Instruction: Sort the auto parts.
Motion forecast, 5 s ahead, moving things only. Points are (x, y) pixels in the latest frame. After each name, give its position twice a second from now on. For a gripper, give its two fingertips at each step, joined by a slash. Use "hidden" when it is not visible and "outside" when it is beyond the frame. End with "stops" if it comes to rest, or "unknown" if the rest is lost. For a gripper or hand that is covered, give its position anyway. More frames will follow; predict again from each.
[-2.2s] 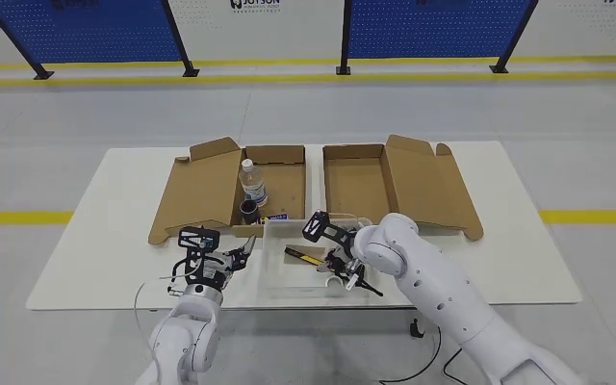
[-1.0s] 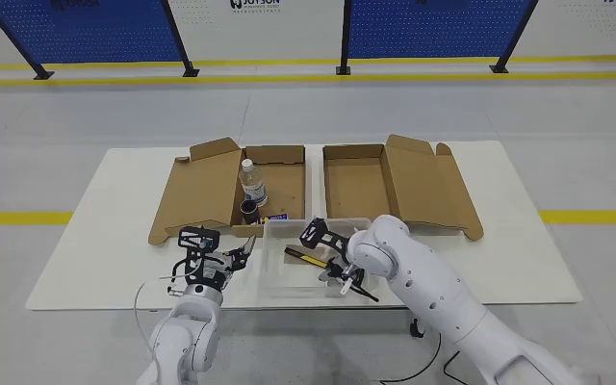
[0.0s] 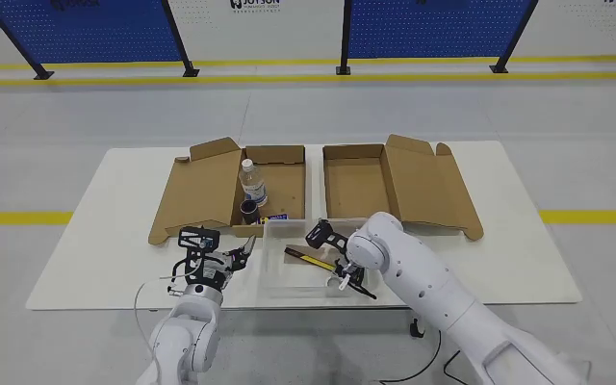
hammer with yellow and black handle: (318, 262) (318, 262) (318, 261) (318, 259) (314, 252) (312, 235) (311, 222) (320, 200) (342, 171) (359, 174) (376, 177)
robot's right gripper: (334, 274)/(350, 256) (334, 275)/(349, 257) (334, 278)/(352, 256) (338, 275)/(345, 266) (328, 268)/(335, 260) (323, 252)/(331, 246) (319, 247)/(327, 241) (323, 223)/(332, 218) (343, 189)/(353, 187) (360, 184)/(371, 184) (375, 193)/(385, 195)

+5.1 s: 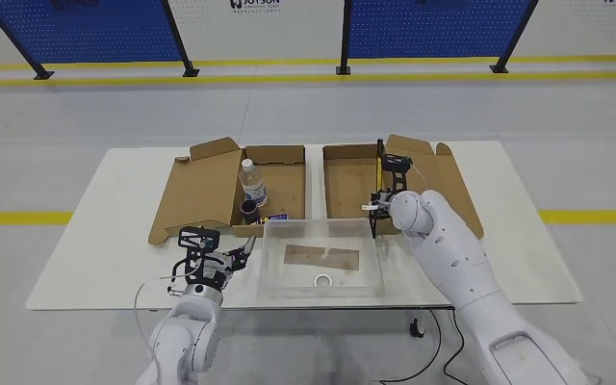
hammer with yellow and black handle: (379, 177) (382, 183) (376, 193) stops
white tape roll: (323, 282) (323, 282) (323, 282) (323, 282) (323, 282) (323, 282) (323, 282) (323, 282) (323, 282) (321, 277) (318, 268)
robot's left gripper: (197, 229)/(256, 238) (197, 229)/(256, 238) (197, 229)/(256, 238) (197, 229)/(256, 238) (197, 229)/(256, 238) (197, 229)/(256, 238) (176, 220)/(237, 225) (155, 217)/(219, 222) (160, 216)/(223, 222) stops
robot's right gripper: (375, 195)/(386, 197) (378, 202)/(388, 204) (375, 200)/(395, 204) (370, 184)/(383, 183) (337, 217)/(355, 205) (322, 255)/(337, 240) (313, 271)/(328, 256) (315, 274)/(328, 260) (322, 280)/(334, 267) (323, 282)/(332, 272) (325, 274)/(326, 273)

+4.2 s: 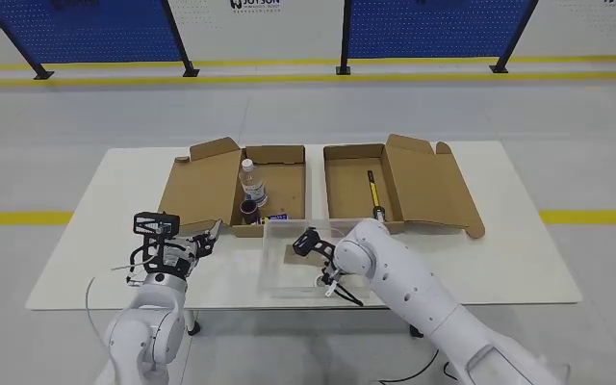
white tape roll: (322, 282) (319, 273) (316, 265) (323, 244) (332, 220) (352, 197) (367, 199) (367, 208) (366, 211) stops
robot's right gripper: (322, 281)/(333, 269) (324, 282)/(331, 274) (322, 265)/(323, 264) (316, 241)/(317, 240) (318, 236)/(319, 235) (363, 189)/(364, 188) (377, 196)/(378, 196) (374, 208)/(375, 208) (368, 209)/(379, 208) (362, 195)/(379, 193) (358, 180)/(403, 172)

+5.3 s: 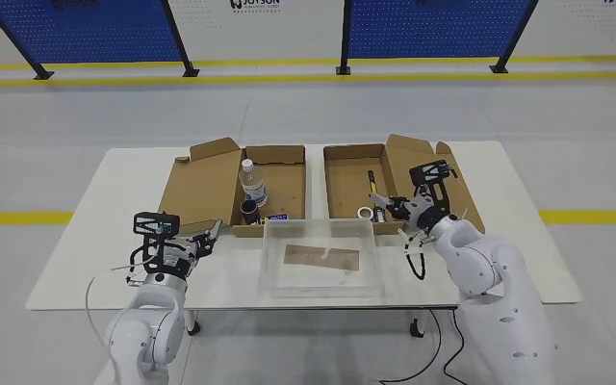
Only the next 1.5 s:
robot's right gripper: (370, 195)/(417, 182) (385, 218)/(430, 201) stops

